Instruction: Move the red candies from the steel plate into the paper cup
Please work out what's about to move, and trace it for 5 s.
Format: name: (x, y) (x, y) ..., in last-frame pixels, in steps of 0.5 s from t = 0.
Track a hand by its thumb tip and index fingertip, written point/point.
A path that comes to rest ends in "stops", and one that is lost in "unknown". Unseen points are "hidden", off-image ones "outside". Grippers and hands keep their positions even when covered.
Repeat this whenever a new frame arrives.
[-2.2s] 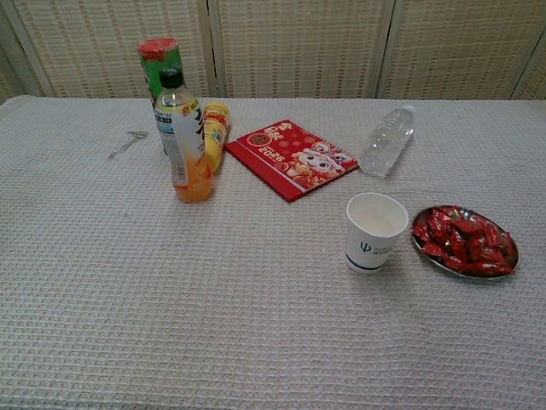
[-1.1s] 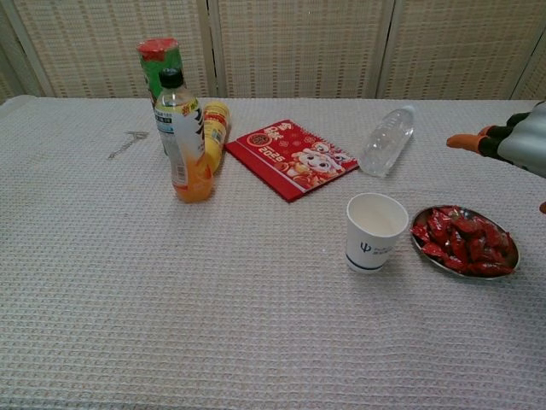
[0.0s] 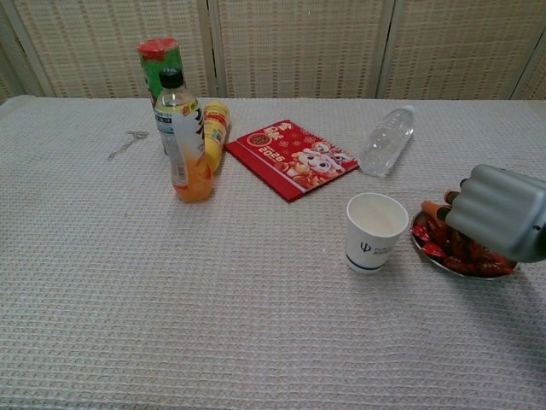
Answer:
red wrapped candy 2: (458, 245) (460, 247) hidden hidden hidden hidden hidden hidden hidden hidden (438, 238)
robot hand: (488, 237)/(422, 206) (488, 246)/(424, 211) (485, 251)/(420, 214) (486, 253)/(428, 219) (483, 253)/(438, 229) (479, 252)/(447, 238) (474, 251)/(450, 242) (470, 250)/(450, 243) (468, 247)/(450, 241) (467, 234)/(450, 227) (465, 206)/(447, 198)

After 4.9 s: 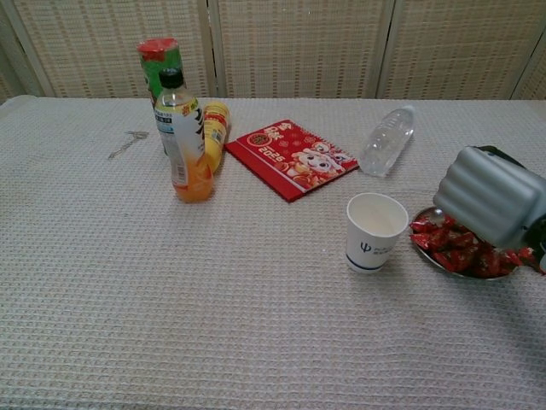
red wrapped candy 1: hidden (439, 187) (393, 193) (380, 199) (374, 234) (373, 241) stops
red wrapped candy 6: (423, 225) (414, 231) (414, 231) (414, 231) (414, 231) (414, 231) (414, 231) (414, 231) (413, 231) stops
robot hand: (471, 212)/(453, 204) (441, 181)/(422, 173) (398, 184)/(380, 175) (387, 190)/(367, 180) (413, 188)/(352, 157) (467, 190)/(380, 126) (503, 231)/(422, 184) (505, 246)/(442, 212) (495, 255)/(434, 226) (489, 257)/(418, 218) (489, 261)/(420, 224)

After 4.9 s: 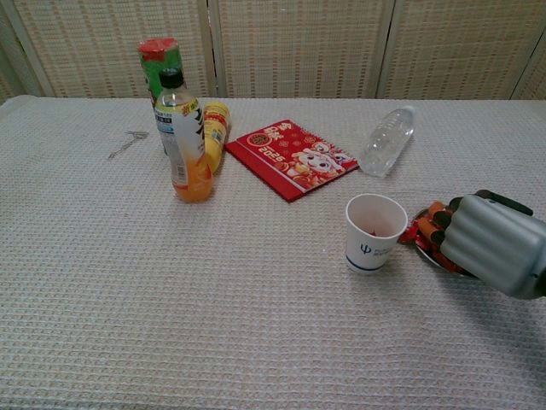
robot hand: (489, 260)/(418, 222) (490, 266)/(426, 231) (485, 266)/(429, 243) (476, 262)/(450, 252) (470, 259)/(450, 251) (471, 256)/(453, 248) (470, 236)/(450, 228) (454, 207)/(432, 197) (415, 192)/(391, 180) (387, 201)/(366, 191) (384, 206)/(355, 192)

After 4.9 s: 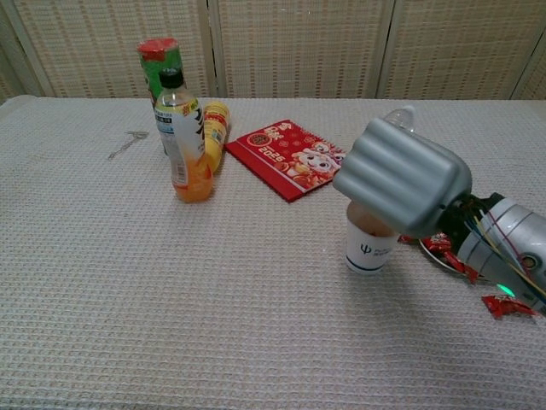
robot hand: (381, 206)/(360, 196) (398, 208)/(336, 179) (448, 185)/(357, 138) (505, 225)/(422, 177) (497, 240)/(422, 200) (492, 252)/(426, 221) (492, 255)/(434, 229) (485, 254)/(443, 236) (478, 252)/(453, 241) (474, 250)/(455, 242) (473, 244)/(454, 237)

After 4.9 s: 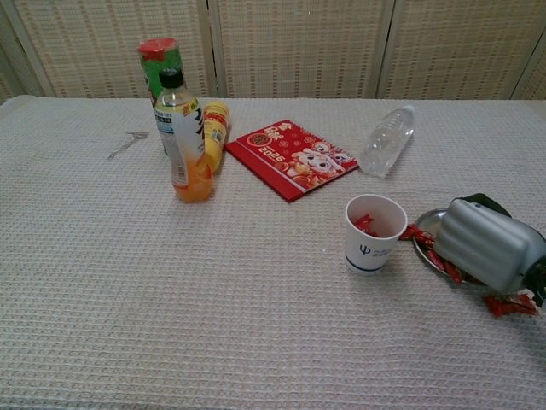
robot hand: (473, 248)/(455, 240) (473, 231)/(453, 223) (450, 199)/(424, 184) (390, 199)/(368, 189) (373, 205)/(352, 195) (384, 209)/(362, 199) (391, 214)/(351, 196) (401, 220)/(326, 183) (413, 217)/(320, 152) (440, 220)/(373, 144) (516, 293)/(476, 258)

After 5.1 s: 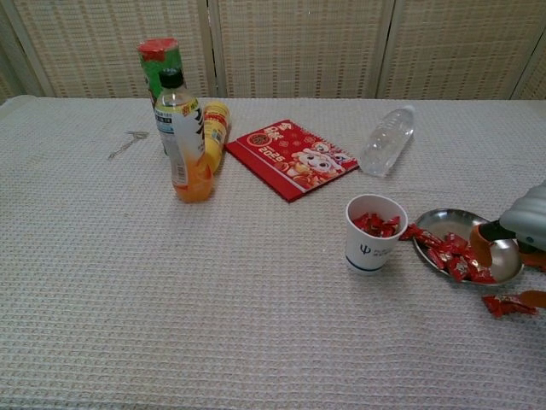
red wrapped candy 4: (509, 305) (509, 305) (508, 305) (502, 294) (433, 237) (370, 207) (375, 223) stops
robot hand: (520, 297)/(486, 266) (532, 313)/(507, 286) (525, 319)/(497, 292) (508, 301)/(501, 284) (439, 246)/(432, 228) (375, 217)/(370, 197) (380, 202)/(355, 182) (444, 198)/(422, 180) (419, 227)/(400, 200) (405, 241)/(389, 212) (399, 244)/(394, 220)

